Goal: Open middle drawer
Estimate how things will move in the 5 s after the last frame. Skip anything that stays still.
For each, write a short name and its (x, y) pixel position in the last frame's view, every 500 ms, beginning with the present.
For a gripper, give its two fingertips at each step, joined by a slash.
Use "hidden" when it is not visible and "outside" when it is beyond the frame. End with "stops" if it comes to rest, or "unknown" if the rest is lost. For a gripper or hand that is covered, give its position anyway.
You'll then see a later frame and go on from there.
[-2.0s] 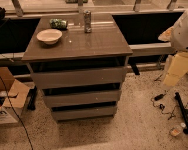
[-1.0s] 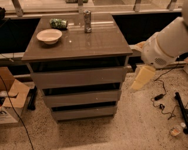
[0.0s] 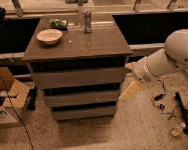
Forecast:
robot gripper: (121, 100)/(125, 66) (115, 103)/(122, 70) (109, 108)/(119, 77) (107, 110)/(117, 81) (104, 111)/(115, 84) (102, 112)/(113, 87) (99, 110)/(111, 87) (97, 107)/(109, 87) (95, 104)/(107, 86) (95, 99)/(105, 86) (95, 98)/(102, 88)

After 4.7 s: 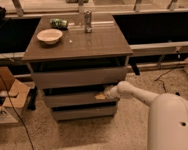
gray wooden drawer: (82, 96) (82, 97) (82, 98) (82, 99) (82, 98) (83, 98) (83, 99) (83, 100) (83, 102) stops
robot gripper: (95, 97)/(104, 86) (95, 98)/(101, 89) (95, 99)/(99, 91) (95, 100)/(97, 93) (95, 99)/(97, 93) (94, 106)/(98, 92) (97, 108)/(98, 96) (98, 106)/(99, 100) (99, 110)/(100, 103) (97, 112)/(99, 100) (94, 120)/(98, 96)

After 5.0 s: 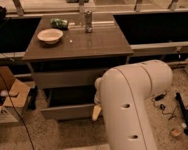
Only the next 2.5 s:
gray wooden drawer: (83, 102) (82, 102) (82, 103) (83, 106) (83, 108) (83, 109)
robot gripper: (94, 120)/(98, 96) (96, 123)/(99, 100) (96, 120)/(99, 107) (97, 121)/(99, 107) (98, 131)/(104, 109) (100, 139)/(108, 113)

